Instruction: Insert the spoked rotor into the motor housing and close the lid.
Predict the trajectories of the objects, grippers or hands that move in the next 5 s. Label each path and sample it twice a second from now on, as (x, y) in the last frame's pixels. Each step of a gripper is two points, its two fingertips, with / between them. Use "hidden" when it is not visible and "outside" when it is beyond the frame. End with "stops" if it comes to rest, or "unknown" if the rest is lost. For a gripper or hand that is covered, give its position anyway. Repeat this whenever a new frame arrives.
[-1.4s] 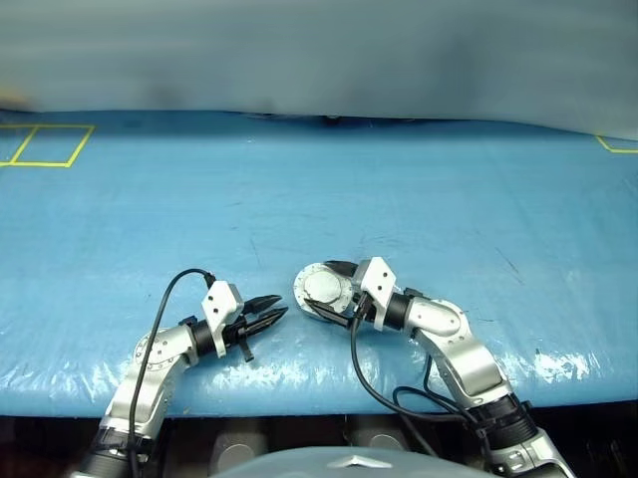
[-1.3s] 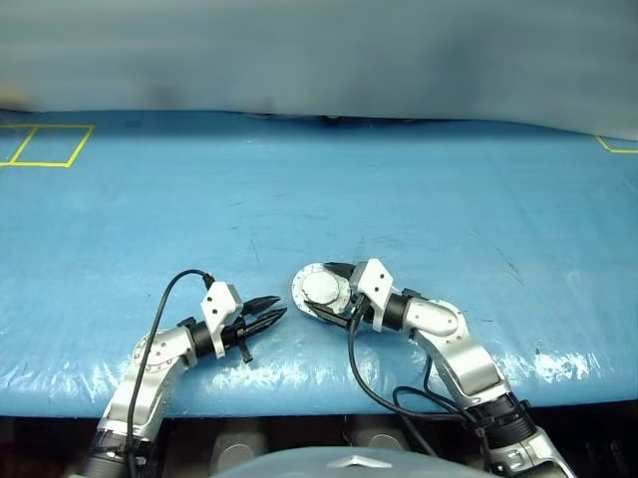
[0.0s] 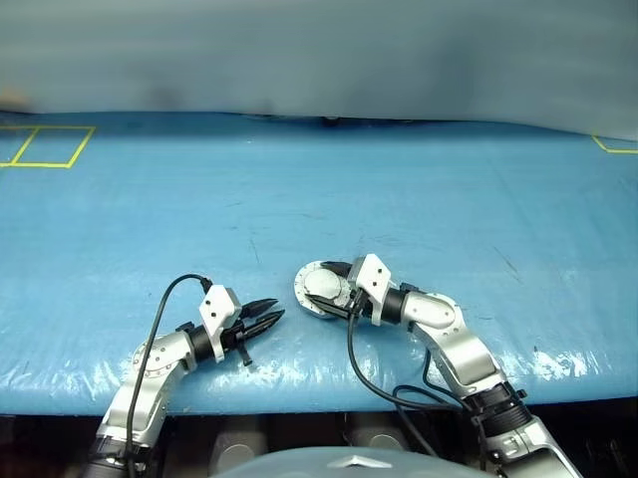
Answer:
round silver lid: (323, 286) (323, 286) (323, 284) (324, 283) (325, 283) (327, 282) (328, 282) (328, 283) (328, 285) (325, 281) (342, 242)
silver motor housing: (324, 292) (324, 292) (324, 290) (325, 289) (326, 289) (328, 289) (329, 289) (329, 290) (328, 291) (326, 287) (343, 248)
left gripper: (278, 300)/(285, 310) (280, 301)/(287, 311) (281, 301)/(288, 312) (283, 299)/(290, 310) (288, 296)/(296, 304) (297, 290)/(302, 296) (305, 284)/(308, 287) (307, 285)/(310, 287) (307, 286)/(310, 287) (303, 279)/(305, 280) (284, 253)/(286, 248)
right gripper: (305, 295)/(320, 264) (306, 295)/(319, 264) (306, 294)/(319, 262) (307, 293)/(319, 262) (309, 293)/(321, 261) (311, 292)/(327, 259) (313, 291)/(333, 256) (337, 276)/(357, 264) (343, 283)/(351, 285) (342, 279)/(348, 285) (363, 242)/(365, 251)

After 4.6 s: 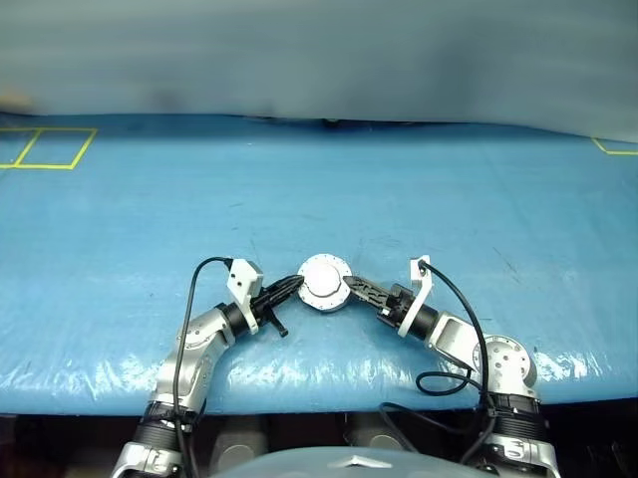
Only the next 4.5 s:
round silver lid: (324, 280) (347, 232) (318, 241) (291, 258) (287, 256) (252, 236) (230, 216) (237, 217) (232, 219) (228, 220)
silver motor housing: (325, 286) (347, 238) (319, 245) (292, 261) (287, 259) (253, 241) (231, 222) (238, 223) (233, 225) (229, 226)
left gripper: (302, 278)/(304, 278) (279, 247)/(281, 240) (289, 247)/(292, 237) (296, 250)/(298, 238) (283, 249)/(284, 238) (246, 233)/(245, 222) (224, 213)/(222, 199) (242, 214)/(249, 206) (265, 228)/(286, 241) (291, 251)/(317, 282)
right gripper: (342, 278)/(348, 284) (369, 233)/(369, 243) (341, 240)/(345, 251) (317, 250)/(324, 264) (323, 240)/(331, 257) (338, 229)/(343, 245) (345, 233)/(349, 247) (351, 237)/(360, 245) (371, 236)/(394, 231) (378, 242)/(407, 228)

